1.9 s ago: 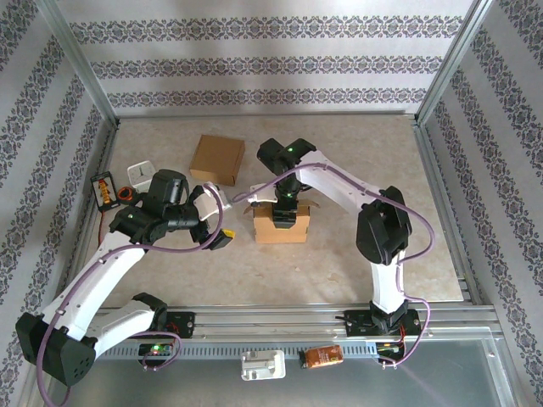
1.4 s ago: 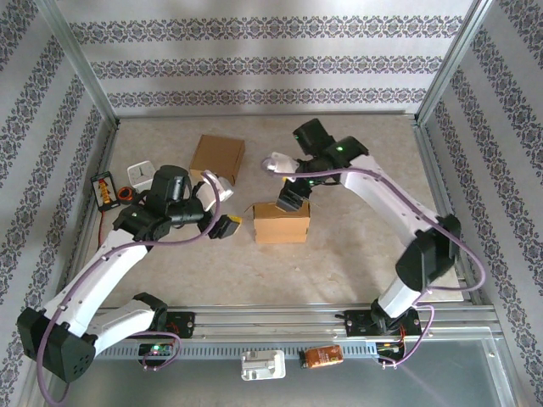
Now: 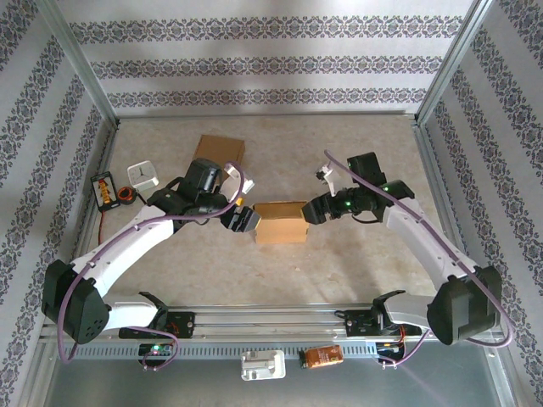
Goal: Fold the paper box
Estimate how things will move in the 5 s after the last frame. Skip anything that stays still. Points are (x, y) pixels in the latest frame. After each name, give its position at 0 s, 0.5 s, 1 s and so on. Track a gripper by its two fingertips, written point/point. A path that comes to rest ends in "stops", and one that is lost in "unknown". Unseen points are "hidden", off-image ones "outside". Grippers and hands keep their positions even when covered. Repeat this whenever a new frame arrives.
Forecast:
cardboard box with flaps: (282, 222) (281, 222) (280, 223) (279, 223) (278, 223) (276, 222) (273, 217) stops
robot's left gripper: (244, 203)/(260, 219) (243, 204)/(258, 219) (242, 205)/(254, 214) (245, 211)/(251, 214) (244, 208)/(251, 213) (245, 207)/(249, 209) (239, 198)/(249, 201) (236, 184)/(247, 189) (236, 190)/(247, 196) (234, 197)/(245, 203) (235, 203)/(245, 207)
robot's right gripper: (302, 213)/(317, 205) (306, 211)/(312, 206) (307, 208)/(310, 206) (305, 206)/(308, 204) (304, 206)/(307, 204) (301, 204)/(304, 202) (297, 193)/(300, 192) (293, 181)/(296, 180) (295, 196)/(310, 187) (295, 195)/(300, 192) (296, 193)/(297, 193)

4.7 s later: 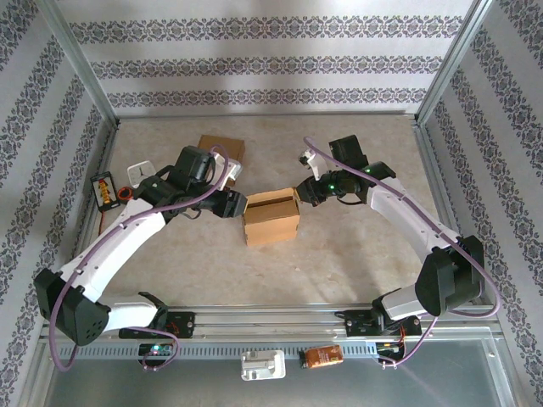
cardboard box with flaps: (271, 217) (273, 217) (276, 217) (281, 217) (286, 218) (291, 218) (295, 218) (300, 220) (294, 217) (287, 214) (287, 215)
robot's left gripper: (234, 199)/(245, 204) (238, 204)/(243, 206) (245, 198)/(245, 198) (251, 198)/(252, 199) (256, 200)/(257, 201) (258, 198)/(259, 198) (270, 202)/(272, 202) (268, 209)/(270, 210) (261, 200)/(272, 210) (231, 190)/(247, 193) (224, 199)/(240, 200)
robot's right gripper: (296, 193)/(297, 192) (296, 194)/(296, 193) (297, 186)/(298, 185) (301, 186)/(304, 185) (300, 197)/(318, 192) (310, 225)/(336, 225) (306, 223)/(322, 228) (312, 207)/(324, 212) (311, 208)/(333, 217) (301, 201)/(328, 204) (272, 215)/(292, 213)

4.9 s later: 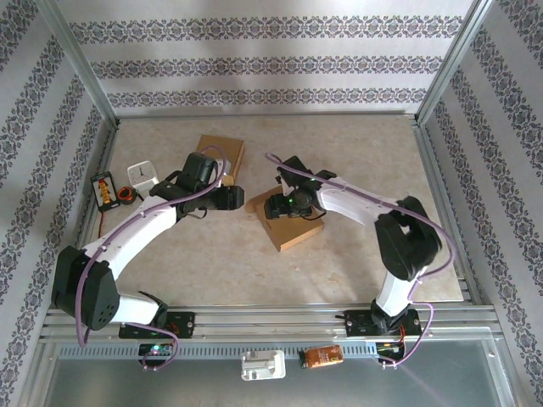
cardboard box with flaps: (287, 215) (287, 214) (287, 214) (287, 214) (287, 213) (286, 206) (288, 191) (282, 170) (280, 176) (278, 179) (277, 181)
robot's left gripper: (225, 197)/(241, 198) (226, 202)/(242, 201) (247, 185)/(262, 187) (250, 202)/(260, 202) (255, 203)/(258, 203) (261, 187)/(261, 187) (266, 187)/(266, 187) (279, 188)/(279, 189) (273, 185)/(277, 190) (263, 193)/(274, 202) (238, 192)/(249, 185)
robot's right gripper: (271, 214)/(291, 212) (275, 190)/(302, 189) (308, 206)/(335, 216) (297, 211)/(316, 222) (296, 215)/(315, 225) (294, 212)/(313, 221) (290, 209)/(309, 217) (269, 212)/(289, 218) (267, 207)/(291, 210) (319, 173)/(341, 182) (290, 158)/(304, 160)

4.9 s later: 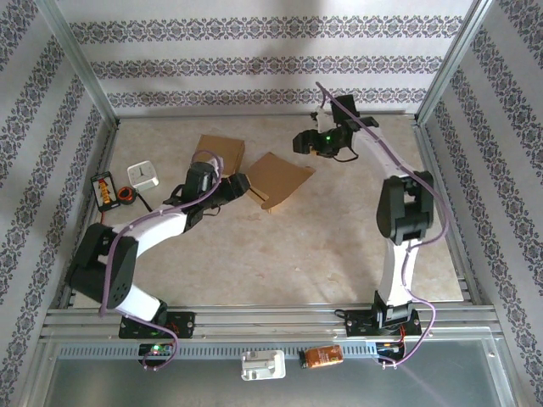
cardboard box with flaps: (277, 180) (274, 187) (273, 188) (272, 187) (278, 175) (278, 175) (277, 175) (273, 176) (268, 174) (267, 176) (263, 176)
robot's left gripper: (237, 187)/(248, 182) (240, 196)/(252, 189) (234, 193)/(246, 185) (235, 192)/(249, 183) (241, 193)/(255, 180) (247, 173)/(257, 159) (262, 168)/(272, 156) (260, 176)/(267, 168) (249, 177)/(255, 166) stops
robot's right gripper: (294, 150)/(309, 152) (287, 181)/(301, 180) (287, 172)/(300, 170) (289, 174)/(291, 174) (300, 173)/(300, 173) (301, 175)/(301, 175) (301, 177)/(302, 178) (301, 176)/(308, 178) (298, 176)/(323, 157) (272, 203)/(278, 172) (267, 189)/(269, 174)

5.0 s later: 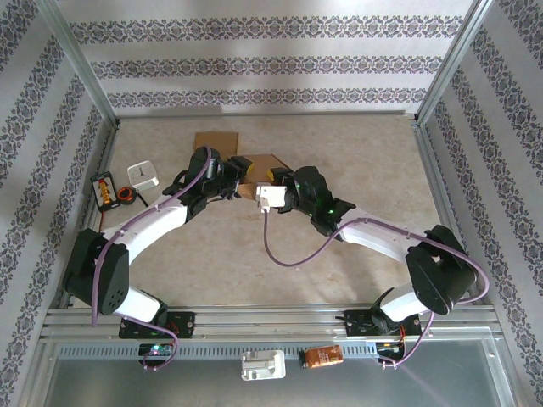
cardboard box with flaps: (263, 176) (267, 174) (287, 207) stops
robot's left gripper: (249, 181)/(252, 167) (239, 176)/(247, 156) (191, 147)/(216, 155) (204, 171)/(226, 182) (221, 180)/(239, 192) (236, 183)/(252, 194) (241, 187)/(255, 198) (249, 191)/(257, 196) (255, 192)/(256, 193) stops
robot's right gripper: (267, 189)/(269, 175) (281, 186)/(283, 174) (290, 210)/(289, 199) (285, 213)/(285, 193) (282, 194)/(288, 173) (315, 192)/(331, 188) (314, 193)/(321, 191) (314, 194)/(317, 193) (314, 192)/(315, 191) stops

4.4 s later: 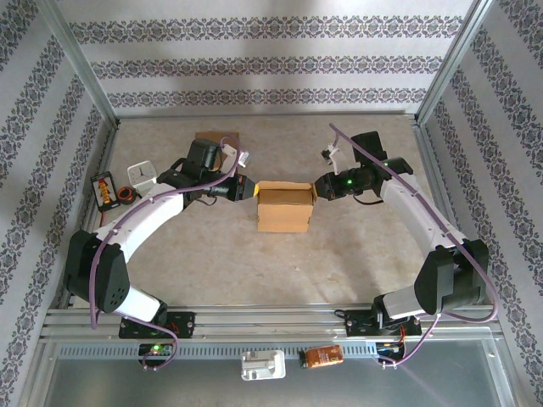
cardboard box with flaps: (285, 207) (284, 207) (283, 208) (283, 209) (281, 218) (277, 210) stops
robot's left gripper: (258, 190)/(258, 190) (258, 193)/(258, 193) (256, 194)/(256, 194) (256, 194)/(256, 194) (254, 198)/(254, 198) (254, 191)/(254, 191) (254, 190)/(254, 190) (256, 189)/(256, 189) (256, 190)/(256, 190) (254, 195)/(254, 195) (251, 201)/(255, 201)
robot's right gripper: (314, 190)/(315, 190) (312, 189)/(312, 189) (310, 190)/(310, 190) (309, 190)/(310, 190) (307, 197)/(308, 197) (306, 197)/(307, 197) (306, 200)/(306, 200) (307, 200)/(308, 200) (308, 199)/(308, 199) (307, 200)/(308, 200) (304, 204)/(311, 201)

